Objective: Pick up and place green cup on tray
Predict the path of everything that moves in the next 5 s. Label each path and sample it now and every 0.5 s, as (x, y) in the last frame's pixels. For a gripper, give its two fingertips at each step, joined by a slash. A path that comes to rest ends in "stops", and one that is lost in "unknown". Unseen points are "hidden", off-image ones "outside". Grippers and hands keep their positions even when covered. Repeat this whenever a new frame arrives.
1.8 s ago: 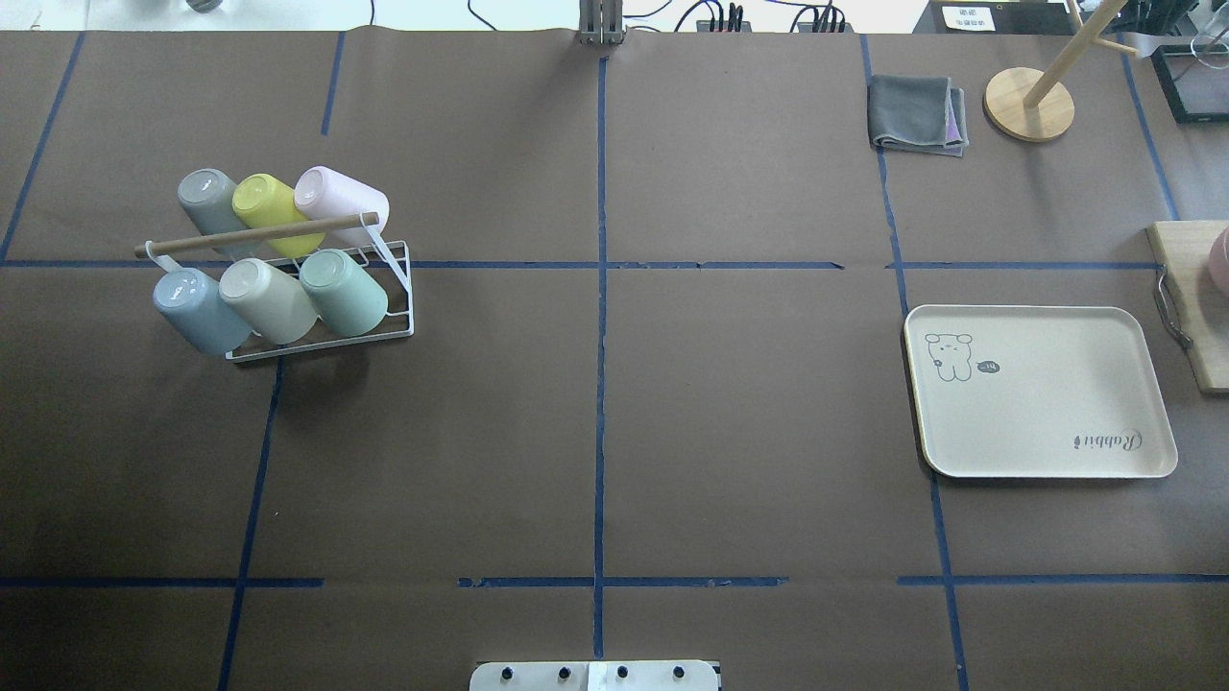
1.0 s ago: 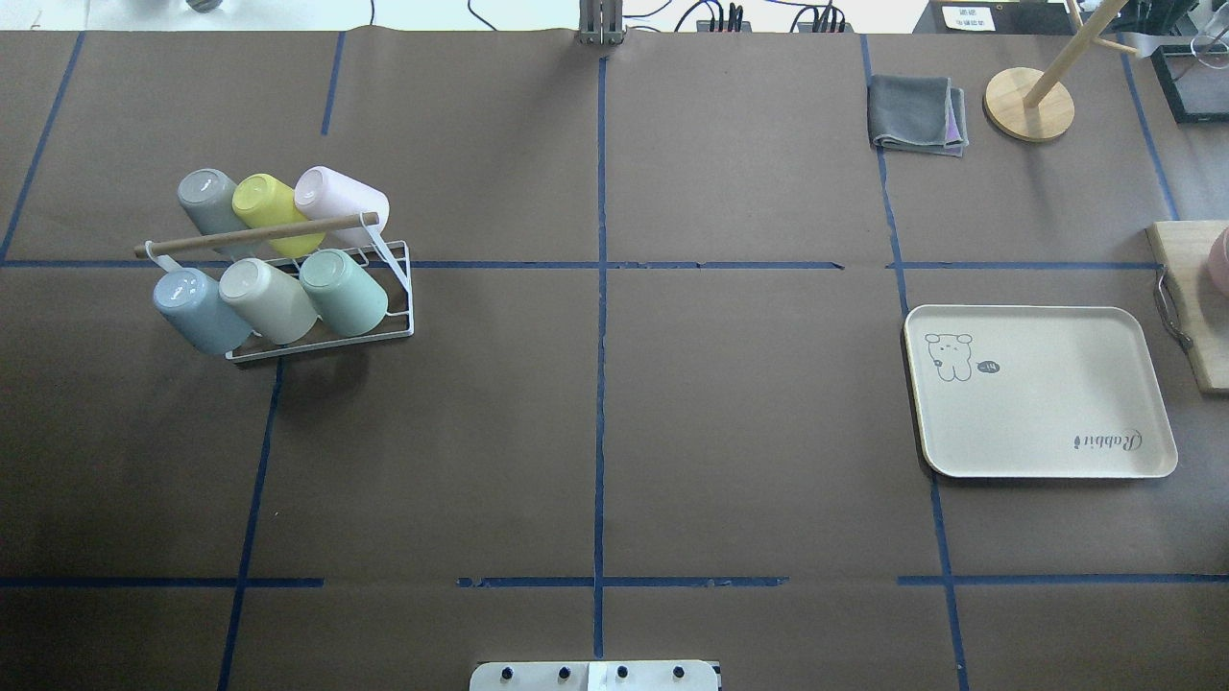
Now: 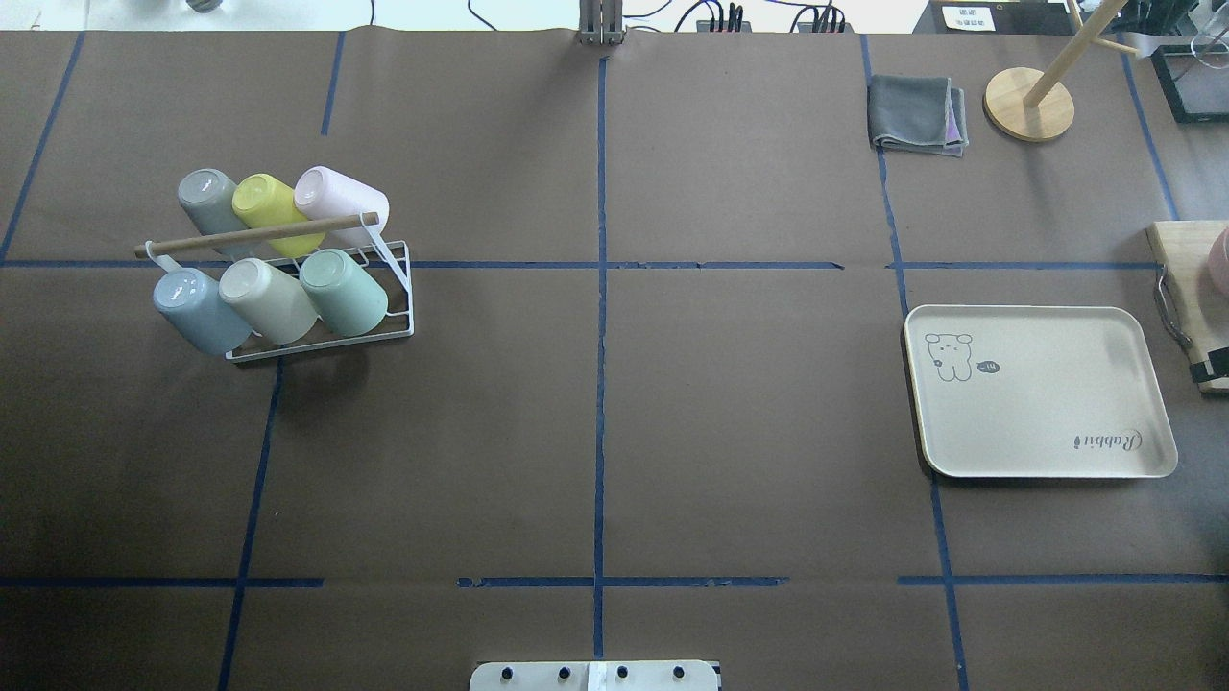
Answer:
cream rectangular tray: (1039, 392) (1039, 392) (1038, 393) (1034, 398) (1027, 401) (961, 368) (864, 333) (739, 352) (631, 374) (608, 389) (600, 396)
robot's right gripper: (1165, 376)/(1221, 375) (1140, 389)/(1186, 387) (1129, 397)/(1168, 394) (1132, 396)/(1145, 395) (1129, 391)/(1132, 391) (1093, 358)/(1096, 358) (981, 320)/(985, 320) (814, 335)/(818, 336) (735, 375)/(739, 375) (719, 392)/(723, 392) (707, 392)/(732, 396)

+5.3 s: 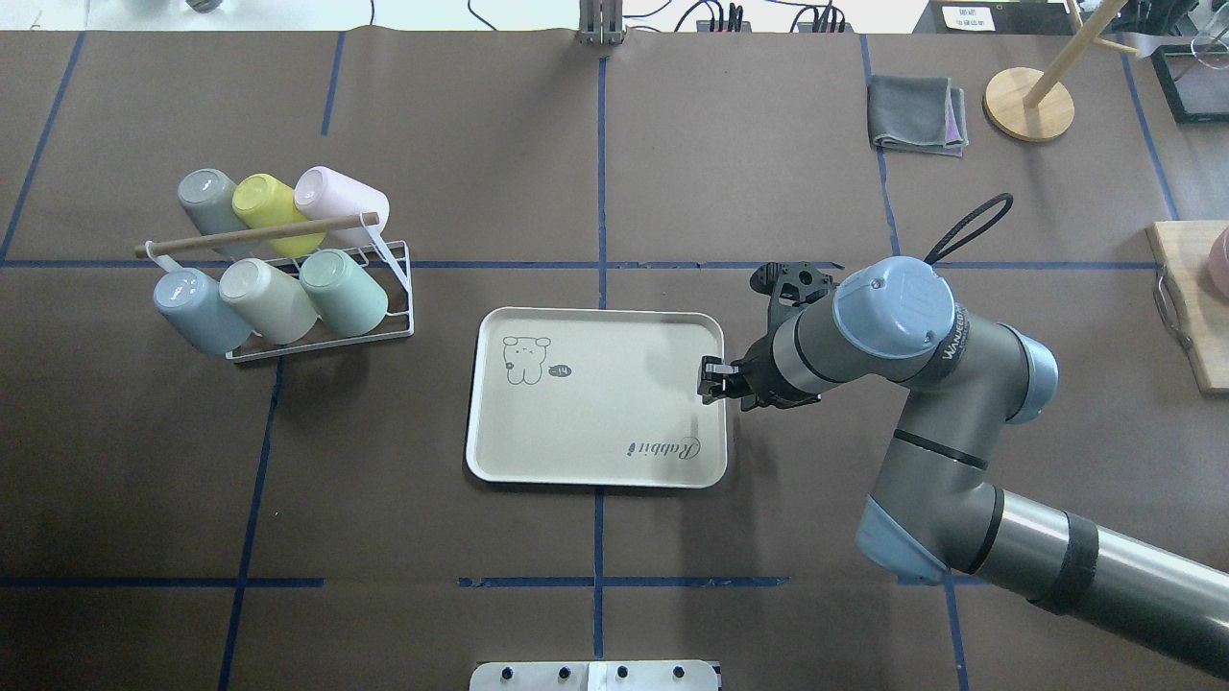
robot's left gripper: outside outside outside outside outside outside outside outside outside (90, 71)/(132, 138) (202, 75)/(223, 164)
robot's right gripper: (704, 377)/(755, 387) (782, 300)/(851, 311) (970, 270)/(1043, 261) (1214, 295)/outside outside outside stops

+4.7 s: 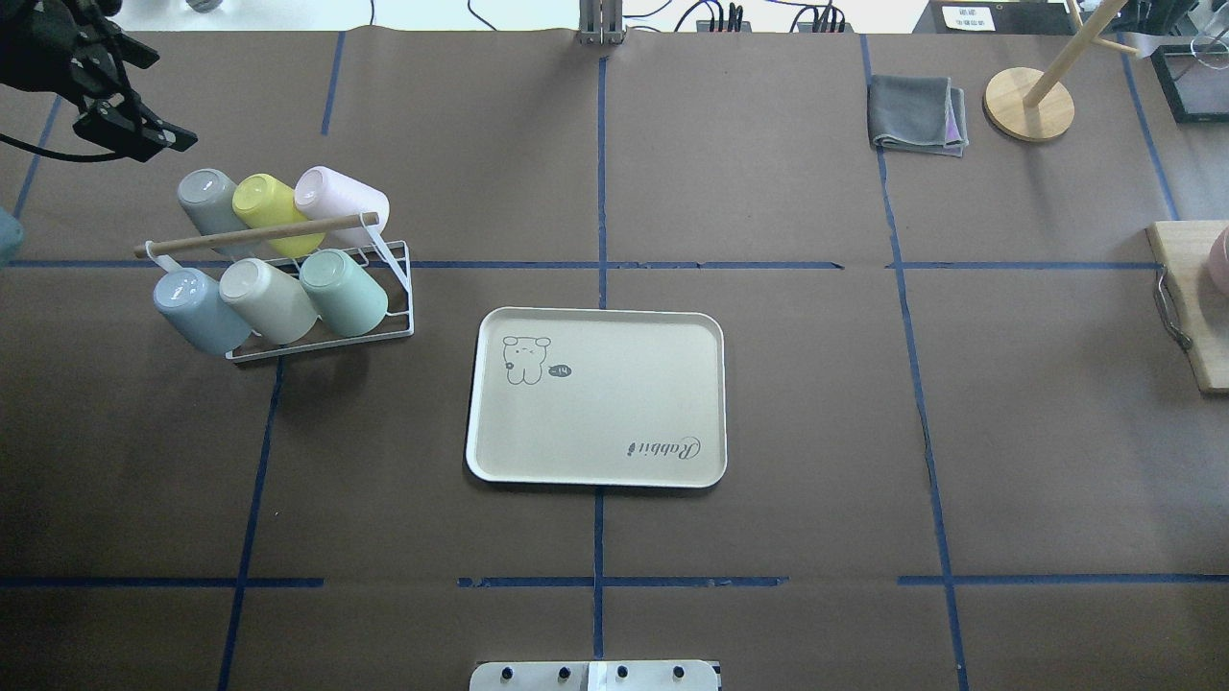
robot's left gripper: (157, 65)/(191, 142) (214, 81)/(218, 178) (244, 105)/(201, 191) (283, 144)/(212, 208) (327, 197)/(253, 250) (351, 233)/(279, 280) (358, 252)/(290, 299) (357, 259)/(291, 306) (362, 273)/(302, 321) (374, 274)/(316, 321) (374, 272)/(320, 316)

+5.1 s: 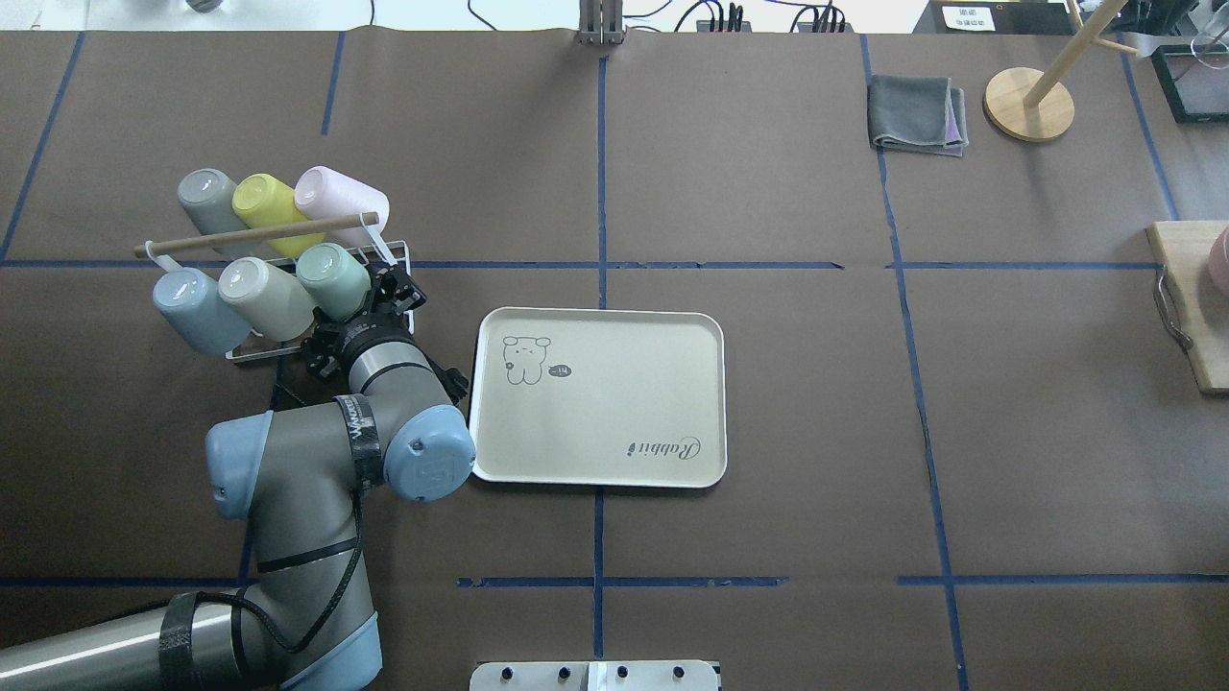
green cup: (340, 286) (336, 279) (315, 249) (281, 225) (262, 216) (290, 242) hidden (495, 235) (521, 245) (563, 295) (580, 326)
robot's left gripper: (371, 271)/(321, 312) (366, 264)/(322, 300) (356, 239)/(311, 277) (325, 217)/(276, 259) (310, 201)/(269, 258) (328, 213)/(331, 288) (388, 211)/(433, 285) (479, 203)/(540, 255) (520, 230)/(571, 263) (556, 278)/(605, 310) (563, 309)/(612, 341)

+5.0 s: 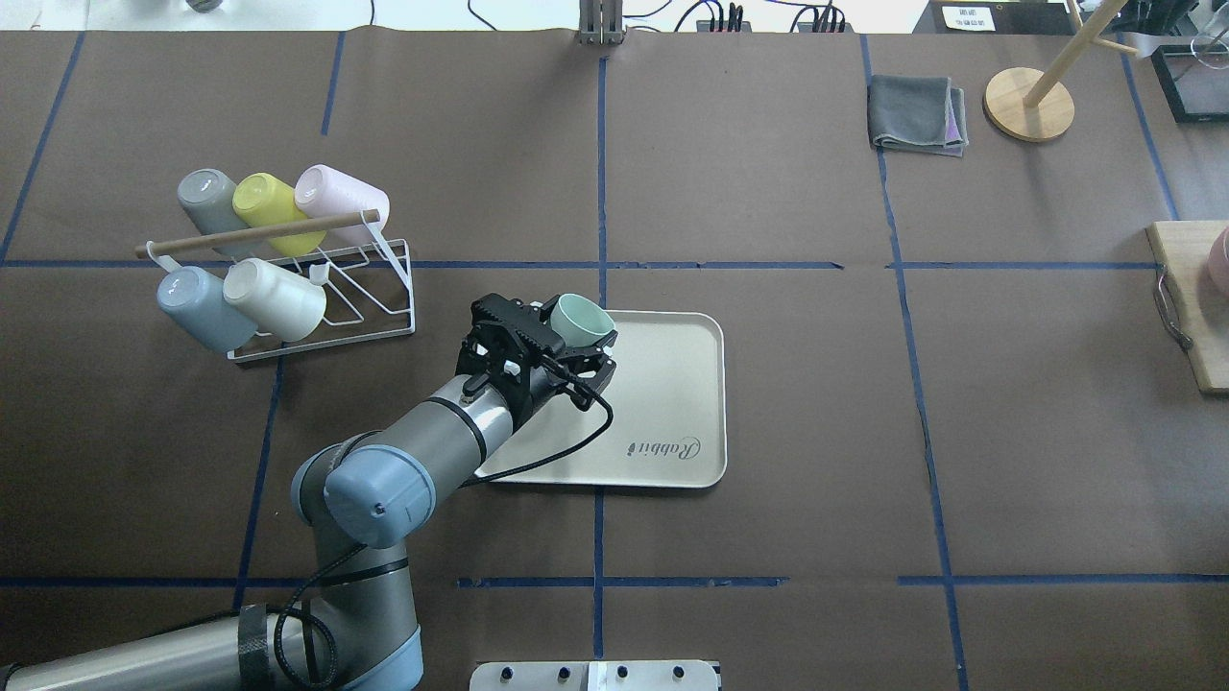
green cup: (580, 326) (584, 338) (589, 350) (599, 342) stops
robot's left gripper: (563, 309)/(612, 341) (565, 326)/(614, 359) (570, 329)/(620, 364) (567, 329)/(620, 366) (572, 324)/(627, 363) (575, 299)/(633, 351) (530, 254)/(579, 320) (397, 177)/(432, 270) (233, 121)/(262, 218) (44, 85)/(92, 161) outside

